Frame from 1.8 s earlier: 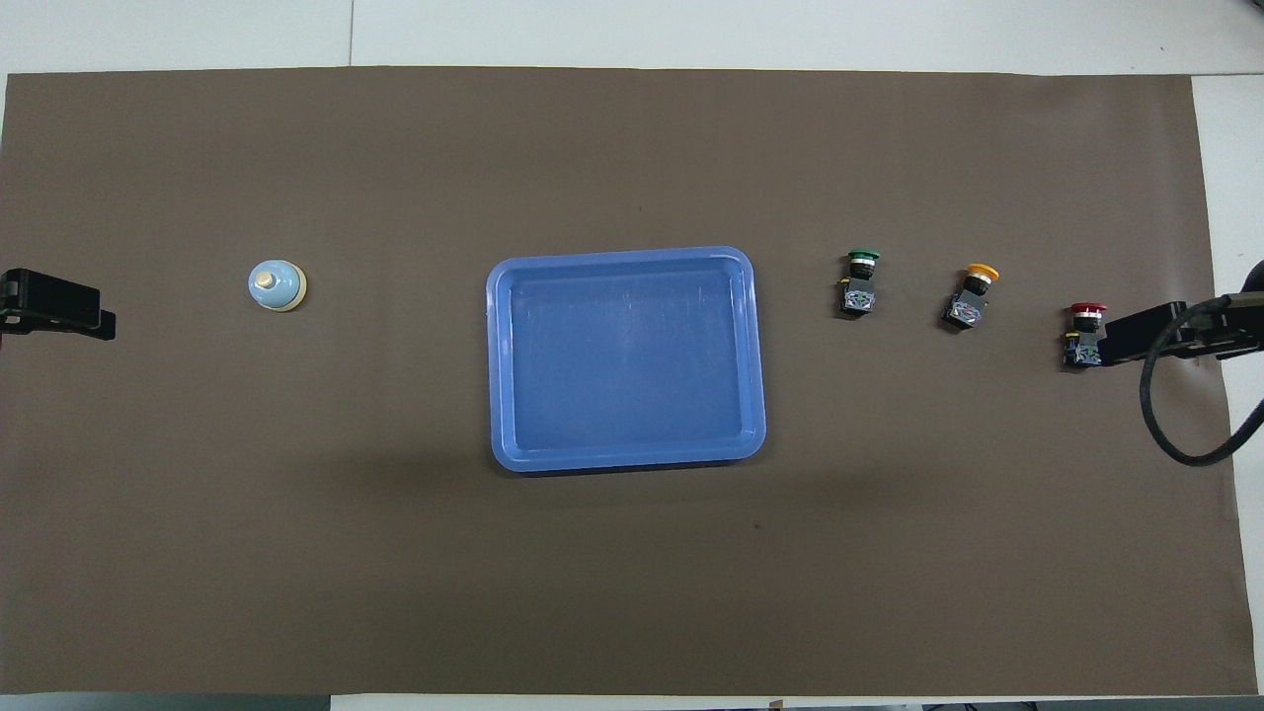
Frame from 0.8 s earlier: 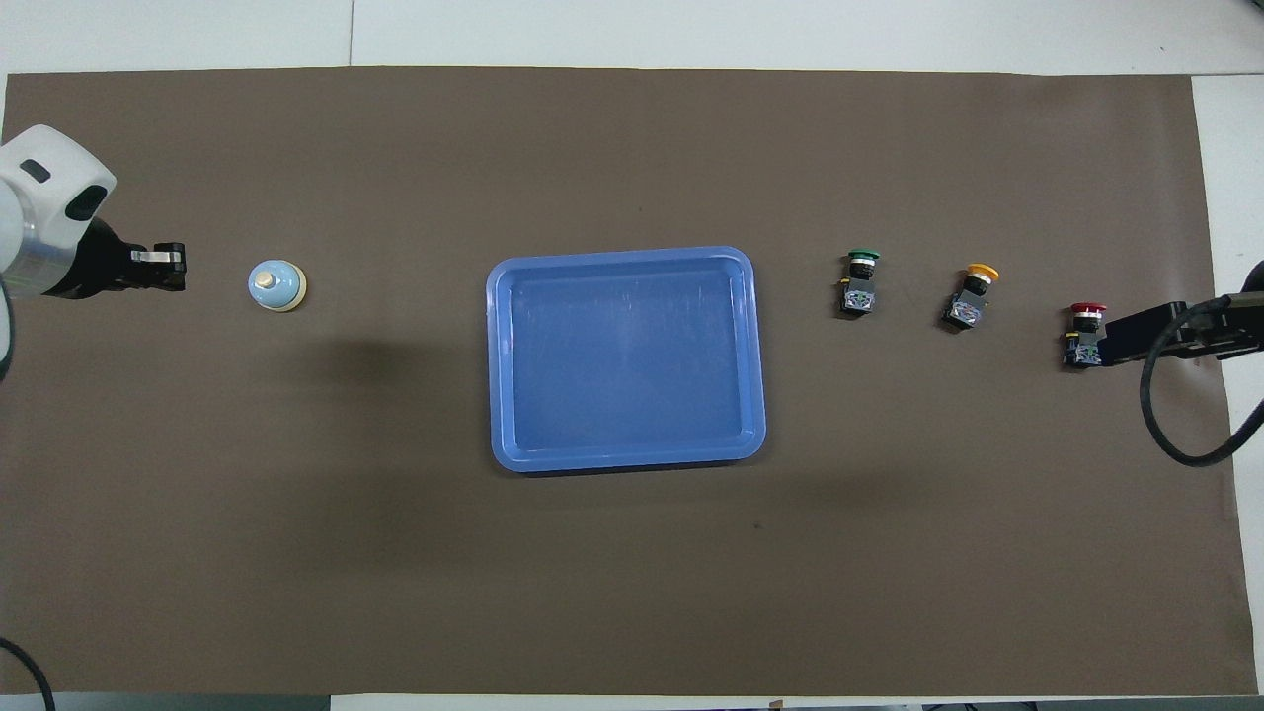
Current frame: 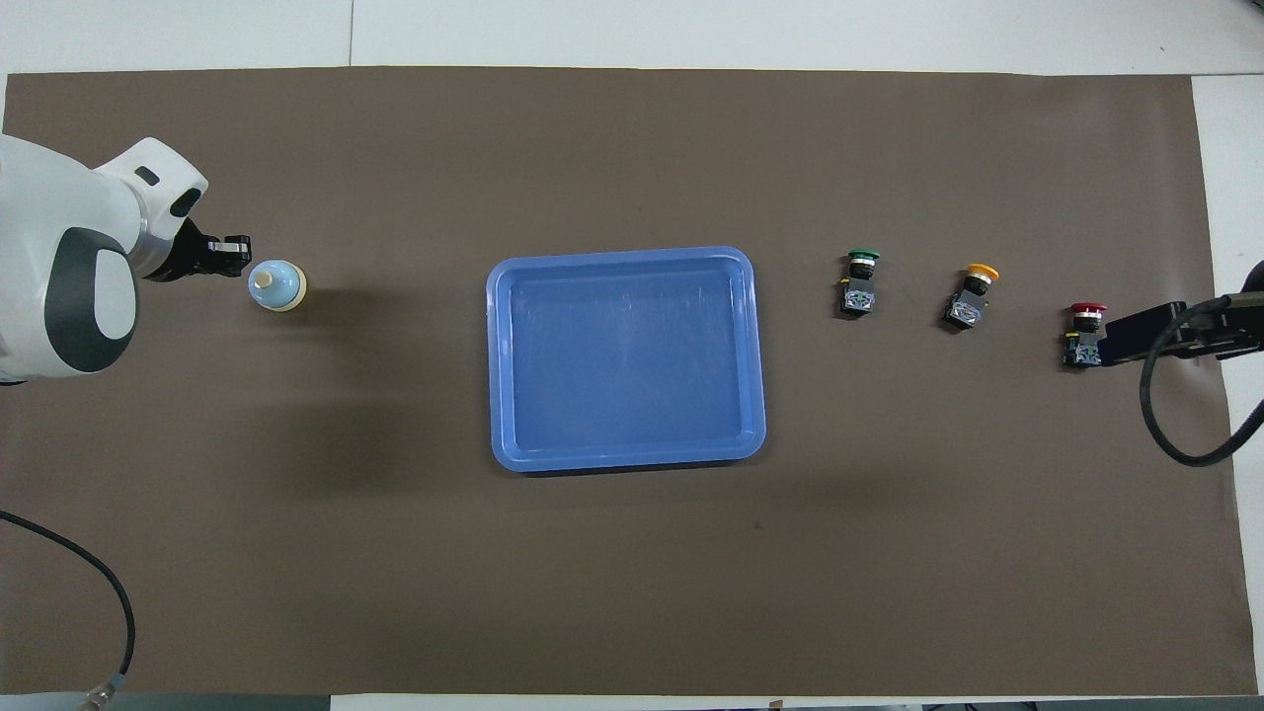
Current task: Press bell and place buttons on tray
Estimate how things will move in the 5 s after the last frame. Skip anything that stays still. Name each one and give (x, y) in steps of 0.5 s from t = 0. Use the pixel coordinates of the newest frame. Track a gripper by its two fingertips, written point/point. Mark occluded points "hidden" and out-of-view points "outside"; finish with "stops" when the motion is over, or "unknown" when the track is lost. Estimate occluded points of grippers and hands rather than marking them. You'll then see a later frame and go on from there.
robot's left gripper: (234, 264)/(234, 264) (255, 264)/(254, 264) (258, 257)/(257, 257) (197, 262)/(186, 263) (119, 297)/(24, 309) (108, 322)/(5, 334) (105, 316)/(1, 327) (104, 315)/outside (97, 298)/outside stops
robot's right gripper: (1218, 345)/(1109, 352) (1218, 345)/(1109, 352) (1218, 345)/(1109, 352) (1218, 345)/(1109, 352) (1218, 345)/(1109, 352) (1215, 346)/(1106, 354) (1216, 351)/(1107, 358) (1108, 335)/(1008, 334) (962, 309)/(883, 300) (916, 311)/(847, 303) (902, 295)/(835, 287)

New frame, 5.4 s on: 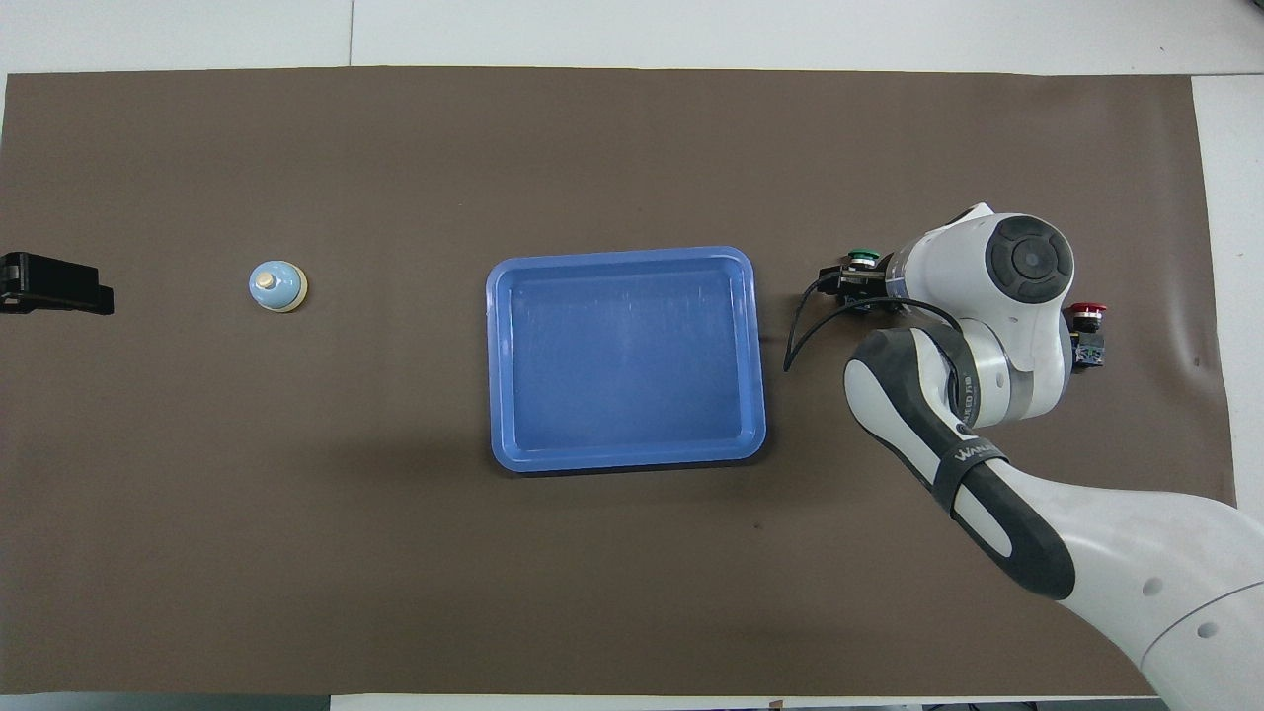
green push button: (859, 282) (859, 282) (845, 270) (762, 304) hidden hidden hidden (695, 369) stops
robot's right gripper: (899, 294)/(833, 286) (877, 287)/(838, 283) (868, 275)/(839, 272) (764, 300)/(733, 299) (714, 360)/(685, 361) (713, 371)/(678, 373) (746, 361)/(674, 358) (928, 294)/(847, 286) (1032, 297)/(956, 282) (1007, 300)/(943, 278) (977, 300)/(944, 287)

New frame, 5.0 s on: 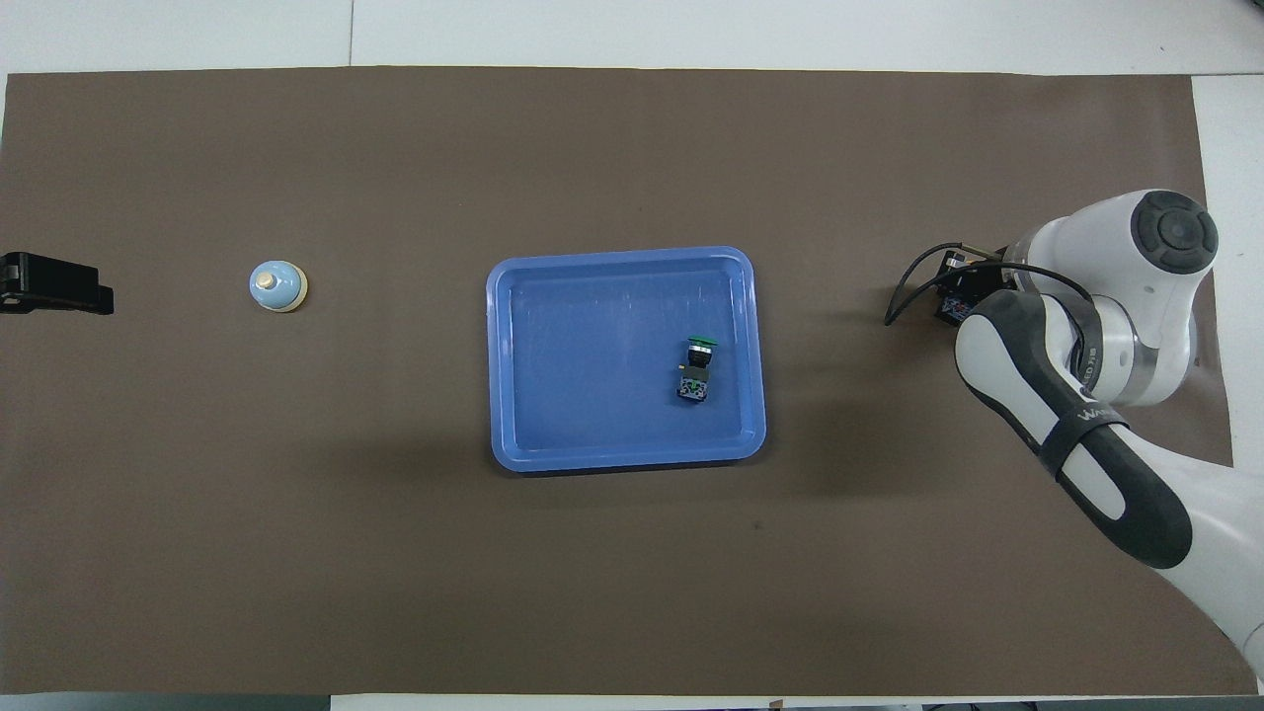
yellow push button: (964, 294) (914, 289) (811, 277) hidden hidden hidden hidden hidden (620, 377) stops
robot's right gripper: (979, 300)/(943, 286) (969, 299)/(939, 288) (871, 286)/(837, 276) (676, 349)/(641, 344) (623, 377)/(590, 376) (637, 378)/(606, 376) (654, 382)/(593, 375) (765, 318)/(688, 296) (1037, 269)/(953, 253) (1151, 301)/(1071, 292) (1150, 339)/(1077, 329)

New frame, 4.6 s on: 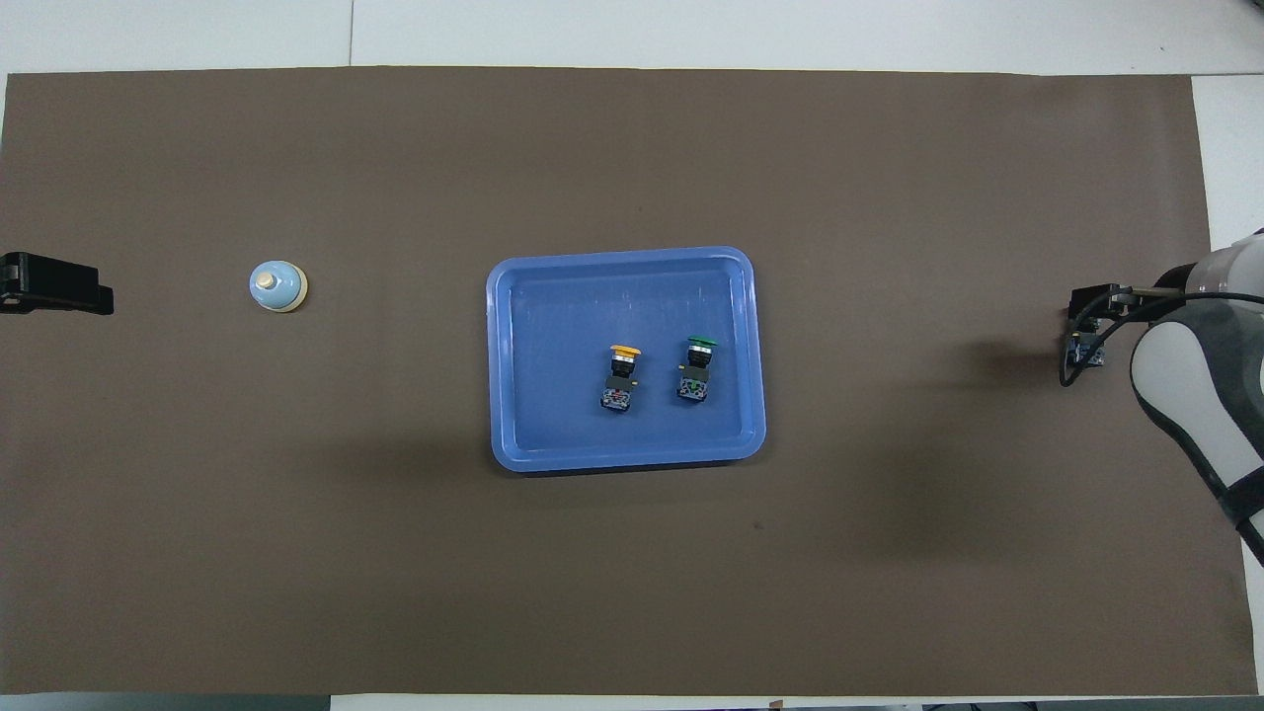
red push button: (1084, 336) (1084, 336) (1087, 334) (1069, 318) (914, 296) hidden hidden hidden hidden hidden (551, 407)
robot's right gripper: (1154, 318)/(1077, 310) (1142, 343)/(1071, 332) (1109, 347)/(1063, 341) (1087, 338)/(1057, 335) (960, 292)/(926, 291) (705, 347)/(670, 347) (598, 400)/(567, 403) (576, 401)/(546, 404) (568, 417)/(539, 422) (590, 414)/(524, 419) (685, 338)/(607, 326)

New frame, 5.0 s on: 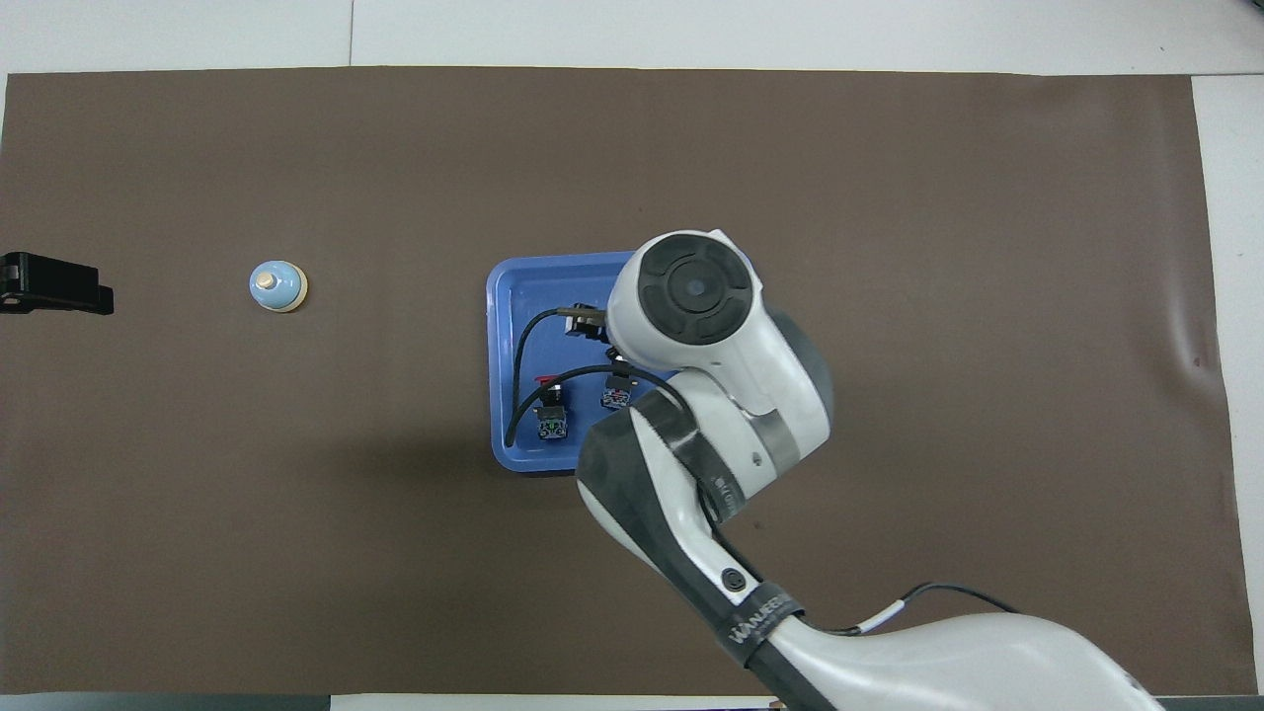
robot's right gripper: (674, 344)/(597, 333) (836, 293)/(753, 276) (1005, 272)/(916, 268) (1169, 317)/(1067, 320) (1258, 362)/(1143, 364) (1262, 350)/(1148, 349) stops

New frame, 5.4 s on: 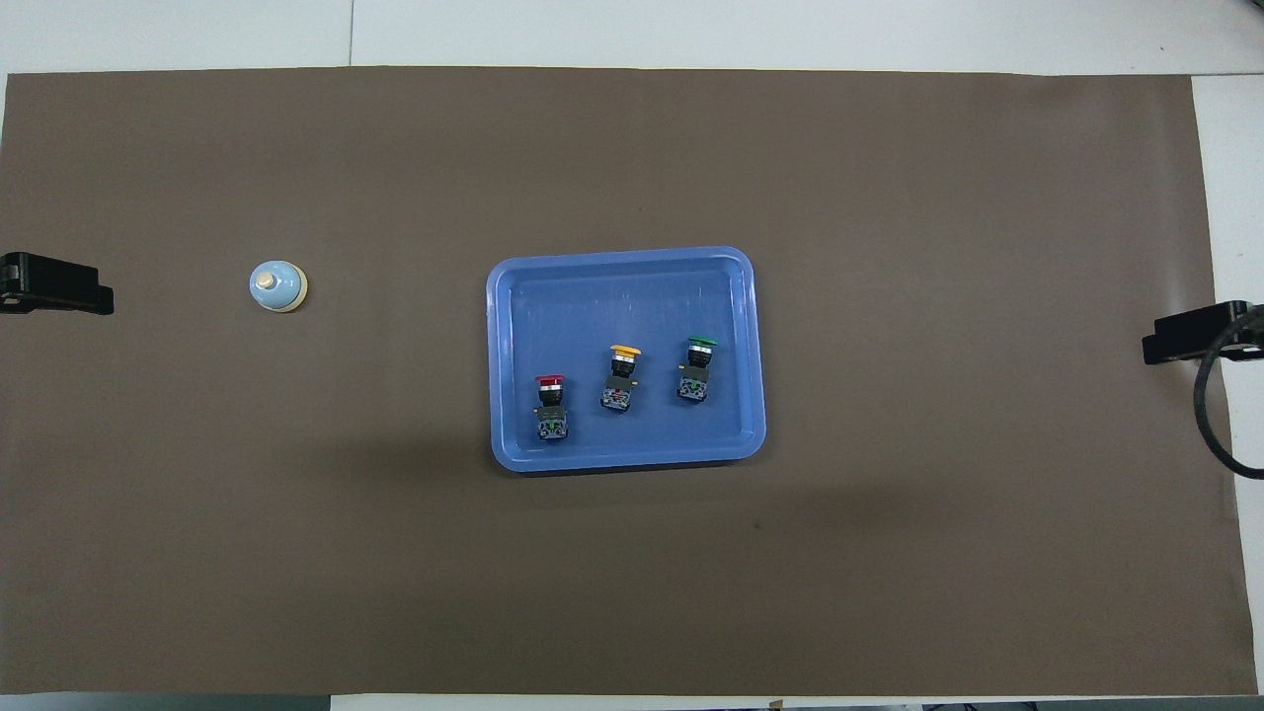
robot's left gripper: (97, 300)/outside (113, 296)/(30, 304) (174, 270)/(173, 270) (234, 255)/(234, 255) (251, 267)/(251, 268) (257, 271)/(256, 271) (150, 265)/(90, 274) (73, 323)/outside (94, 321)/outside (116, 324)/(10, 335) (122, 331)/(16, 334)

